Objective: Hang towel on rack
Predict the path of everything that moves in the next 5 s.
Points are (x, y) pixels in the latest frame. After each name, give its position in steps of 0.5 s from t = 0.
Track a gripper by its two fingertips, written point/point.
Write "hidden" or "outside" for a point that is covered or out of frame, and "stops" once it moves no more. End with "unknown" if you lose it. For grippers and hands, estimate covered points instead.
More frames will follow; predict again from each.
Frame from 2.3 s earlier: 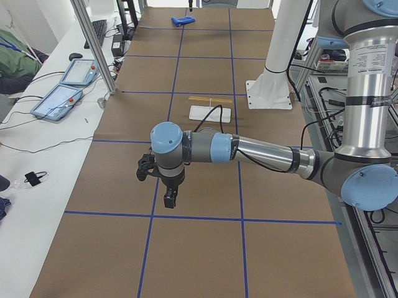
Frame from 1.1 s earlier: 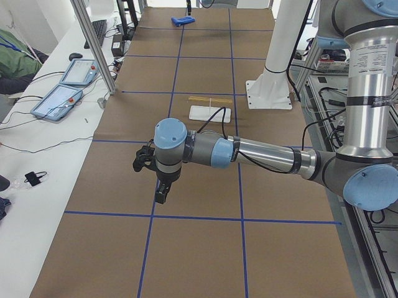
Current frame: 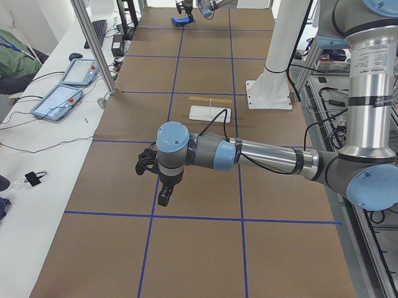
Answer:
blue towel: (182, 21) (182, 21) (182, 21) (182, 21) (182, 21) (181, 21) (180, 21) (178, 20) (176, 22) (174, 29) (173, 36)
robot's left gripper: (166, 203)/(174, 182) (166, 203)/(175, 182) (166, 203)/(175, 182) (167, 204)/(175, 183) (167, 205)/(175, 183) (167, 205)/(175, 183) (167, 204)/(175, 183) (166, 204)/(175, 183) (159, 196)/(170, 176) (151, 188)/(164, 170) (146, 171)/(157, 153)
robot's right gripper: (191, 23)/(188, 14) (191, 23)/(189, 17) (191, 23)/(189, 18) (192, 23)/(190, 19) (192, 23)/(190, 20) (190, 22)/(190, 22) (188, 21)/(188, 21) (184, 17)/(184, 17) (178, 14)/(178, 13) (175, 18)/(175, 18) (175, 26)/(175, 26)

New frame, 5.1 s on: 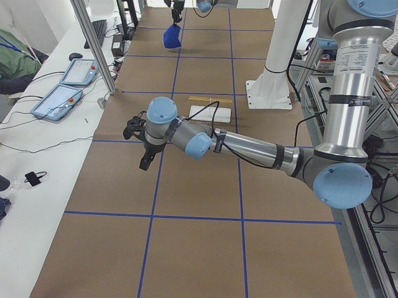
blue towel: (172, 37) (171, 47) hidden hidden (172, 61) (173, 63) (175, 65) (177, 65) (179, 66) (179, 71) (179, 82)
robot's left gripper: (146, 165)/(155, 148) (150, 131)/(150, 114) (165, 102)/(156, 87) (175, 90)/(164, 79) (177, 83)/(165, 73) (177, 80)/(165, 71) (178, 78)/(166, 69) (174, 77)/(167, 72) (169, 75)/(168, 75) (169, 73)/(169, 72) (169, 70)/(169, 70)
robot's right gripper: (175, 28)/(175, 28) (174, 38)/(174, 38) (174, 47)/(174, 47) (173, 51)/(173, 51) (174, 53)/(174, 53) (175, 54)/(175, 54) (176, 55)/(176, 55) (178, 55)/(178, 55) (179, 55)/(179, 55) (182, 57)/(181, 56) (187, 58)/(187, 53)

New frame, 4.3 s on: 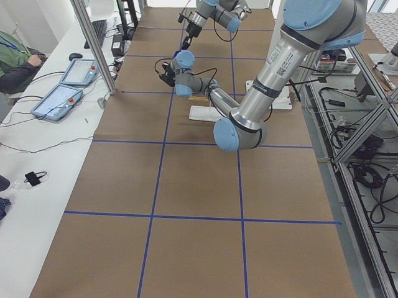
blue towel: (179, 66) (179, 76) (179, 86) (189, 87) (199, 88) (209, 88) (206, 94) (203, 99) (200, 104) stops
robot's left gripper: (169, 74)/(169, 74) (169, 71)/(169, 70) (170, 68)/(170, 68) (177, 68)/(177, 68) (195, 67)/(195, 67) (203, 75)/(203, 74) (200, 90)/(200, 90) (197, 105)/(197, 104) (196, 113)/(195, 112) (198, 125)/(192, 113) (186, 138)/(184, 122)
robot's right gripper: (180, 57)/(180, 57) (184, 58)/(184, 55) (190, 56)/(189, 51) (186, 51)/(185, 44) (178, 46)/(177, 38) (172, 40)/(171, 32) (169, 34)/(169, 26) (169, 32)/(168, 24) (169, 32)/(168, 24) (168, 31)/(168, 23) (169, 24)/(168, 17)

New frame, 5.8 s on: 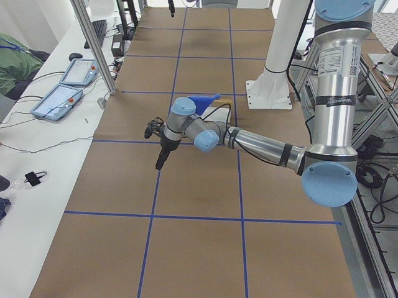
robot's left gripper: (157, 171)/(164, 157) (159, 191)/(168, 173) (161, 204)/(167, 183) (169, 208)/(173, 186) (168, 197)/(174, 175) stops
robot's right gripper: (174, 17)/(172, 10) (175, 12)/(173, 5) (177, 10)/(175, 3) (184, 9)/(183, 2) (192, 8)/(192, 1) (195, 8)/(195, 3) stops

